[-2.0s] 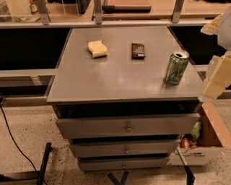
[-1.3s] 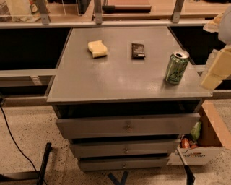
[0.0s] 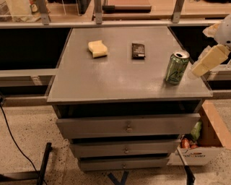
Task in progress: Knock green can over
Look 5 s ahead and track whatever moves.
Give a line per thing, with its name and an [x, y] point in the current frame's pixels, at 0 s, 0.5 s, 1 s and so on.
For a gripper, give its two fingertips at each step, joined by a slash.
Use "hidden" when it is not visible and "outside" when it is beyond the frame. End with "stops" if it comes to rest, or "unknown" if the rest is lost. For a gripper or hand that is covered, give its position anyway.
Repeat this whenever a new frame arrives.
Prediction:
robot gripper: [191, 76]/[204, 32] [189, 78]/[202, 39] [188, 79]/[200, 45] [187, 82]/[198, 51] [186, 85]/[195, 56] [186, 86]/[195, 57] [184, 85]/[194, 57] [182, 85]/[192, 56] [179, 82]/[187, 53] [176, 81]/[185, 52] [174, 81]/[182, 52]

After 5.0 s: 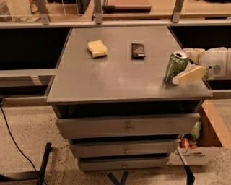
green soda can: [177, 68] [177, 68] [177, 68] [177, 68] [178, 67] [177, 62] [176, 57] [176, 54] [175, 56] [175, 59] [175, 61]
robot gripper: [174, 81]/[182, 52] [172, 82]/[181, 52] [172, 82]/[180, 53] [170, 77]/[177, 59] [171, 73]/[176, 62] [170, 70]/[175, 58] [170, 66]/[173, 54] [170, 65]/[171, 54] [171, 68]/[171, 56] [173, 71]/[171, 59] [174, 73]/[171, 61]

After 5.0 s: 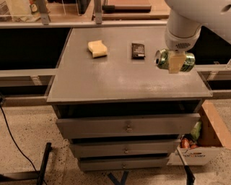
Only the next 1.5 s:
green soda can: [175, 61] [170, 64] [166, 71] [164, 76]
robot gripper: [174, 73]/[171, 61] [170, 76]/[168, 65] [166, 82]/[165, 70] [165, 86]/[163, 75]

